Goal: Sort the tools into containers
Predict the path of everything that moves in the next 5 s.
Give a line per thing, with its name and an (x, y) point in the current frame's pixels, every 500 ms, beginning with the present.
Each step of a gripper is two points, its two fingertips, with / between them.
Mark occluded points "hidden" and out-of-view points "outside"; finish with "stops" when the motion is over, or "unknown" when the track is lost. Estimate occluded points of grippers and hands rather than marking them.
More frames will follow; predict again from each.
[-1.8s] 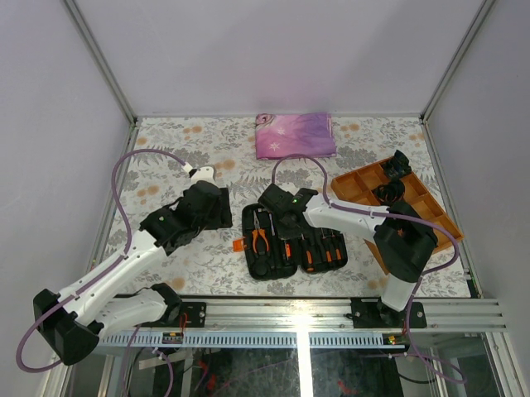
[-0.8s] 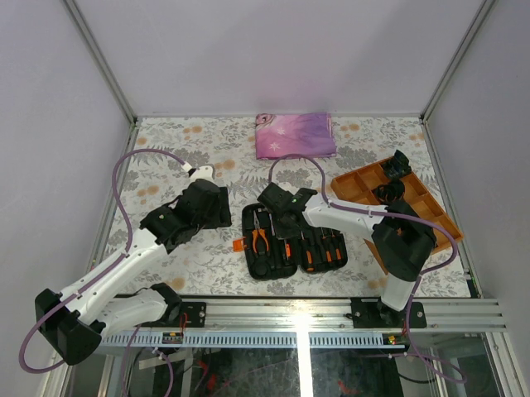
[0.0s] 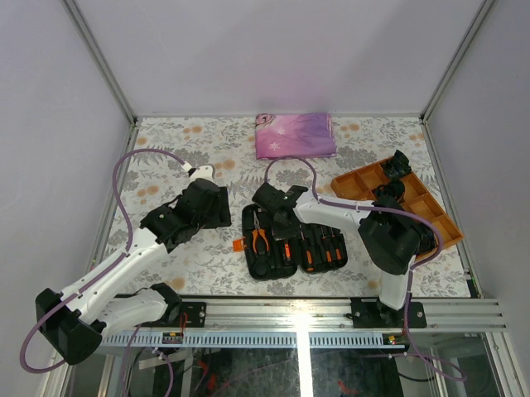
robot's left gripper: (207, 214)/(227, 213) (208, 215)/(228, 214) (208, 215)/(228, 214) (207, 215)/(228, 214) (209, 216)/(229, 215) (223, 233)/(240, 229) (230, 233)/(239, 231) (228, 239)/(231, 237) (230, 243)/(233, 242) (233, 240)/(235, 239) (226, 239)/(233, 236)
robot's right gripper: (284, 239)/(284, 239) (284, 239)/(284, 239) (280, 238)/(283, 237) (283, 227)/(286, 226) (320, 222)/(327, 223) (348, 228)/(354, 229) (345, 229)/(345, 229) (343, 234)/(343, 234) (341, 235)/(341, 235) (337, 229)/(337, 229) (337, 227)/(337, 227)

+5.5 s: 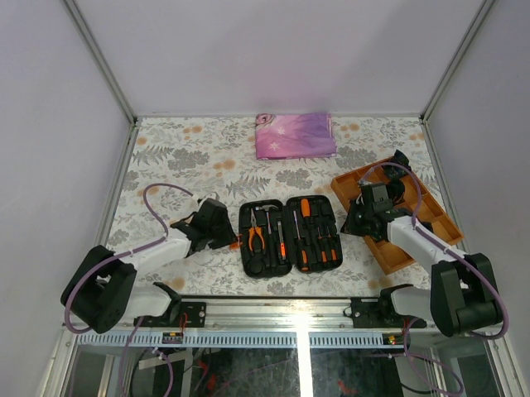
black tool case: (290, 237) (291, 237) (288, 233) (283, 228) (274, 229) (272, 230) (268, 234) stops
robot's left gripper: (229, 241)/(236, 238) (230, 240)/(238, 237) (229, 238)/(237, 236) (227, 238)/(236, 235) (232, 237)/(237, 235) (233, 242)/(236, 241) (232, 245)/(235, 244) (228, 244)/(238, 240) (225, 246)/(247, 238) (232, 248)/(252, 237) (236, 248)/(256, 237)
robot's right gripper: (342, 230)/(342, 230) (339, 235)/(339, 235) (333, 225)/(333, 225) (322, 208)/(322, 208) (297, 208)/(297, 208) (279, 207)/(279, 207) (277, 214)/(287, 213) (282, 223)/(300, 220) (272, 232)/(291, 230) stops

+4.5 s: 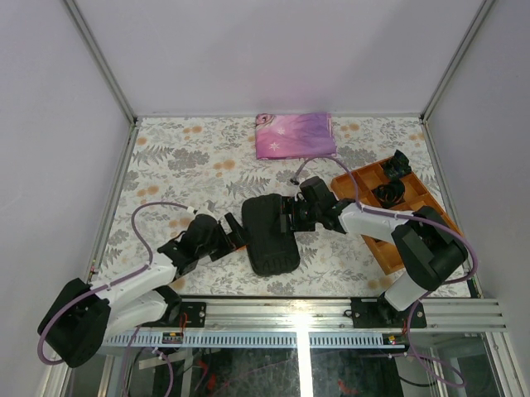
robot's left gripper: (233, 248)/(253, 237) (237, 247)/(256, 236) (234, 242)/(252, 233) (232, 239)/(248, 233) (242, 232)/(244, 231) (225, 231)/(232, 227) (221, 241)/(227, 236) (229, 238)/(235, 234) stops

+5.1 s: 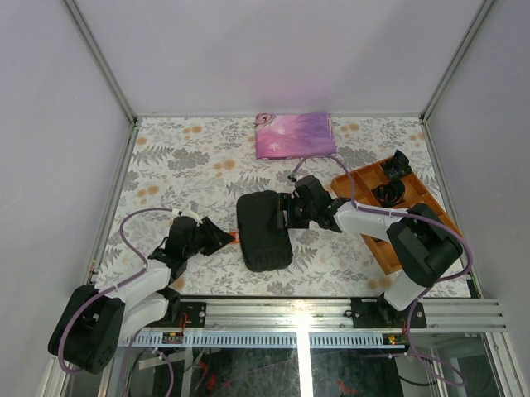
robot's left gripper: (230, 239)/(234, 236) (236, 233)/(240, 231) (236, 234)/(240, 232) (235, 233)/(239, 231) (232, 232)/(234, 231) (229, 227)/(231, 226) (225, 233)/(228, 231) (226, 239)/(231, 235) (229, 236)/(234, 233) (228, 235)/(233, 232) (235, 232)/(238, 229)

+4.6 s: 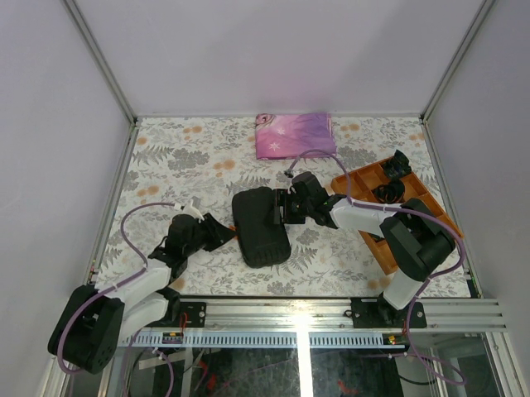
robot's left gripper: (232, 234)/(236, 231) (234, 232)/(238, 230) (232, 235)/(234, 234) (227, 234)/(228, 233) (225, 233)/(227, 232) (226, 230)/(229, 228) (231, 225)/(234, 224) (219, 230)/(223, 228) (220, 239)/(225, 236) (224, 237)/(228, 234) (224, 236)/(227, 234)

